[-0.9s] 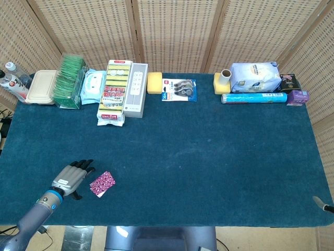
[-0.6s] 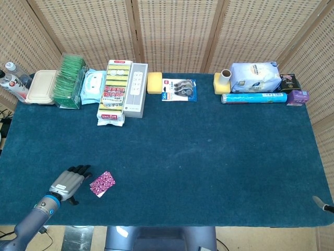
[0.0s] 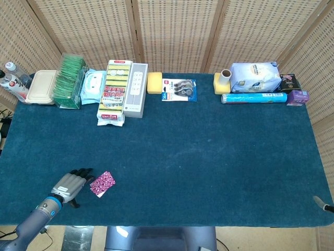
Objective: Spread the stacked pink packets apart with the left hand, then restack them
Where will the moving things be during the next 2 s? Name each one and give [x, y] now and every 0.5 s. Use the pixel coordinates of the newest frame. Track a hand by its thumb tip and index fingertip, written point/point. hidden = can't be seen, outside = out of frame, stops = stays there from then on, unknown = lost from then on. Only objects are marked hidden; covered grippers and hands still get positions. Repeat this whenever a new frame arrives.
left robot hand: [79, 206]/[94, 179] [79, 210]/[95, 183] [77, 205]/[91, 177] [90, 196]/[106, 165] [69, 184]/[74, 148]
right robot hand: [314, 196]/[333, 170] [314, 196]/[333, 170] [314, 196]/[333, 170] [314, 196]/[333, 170] [309, 196]/[330, 157]

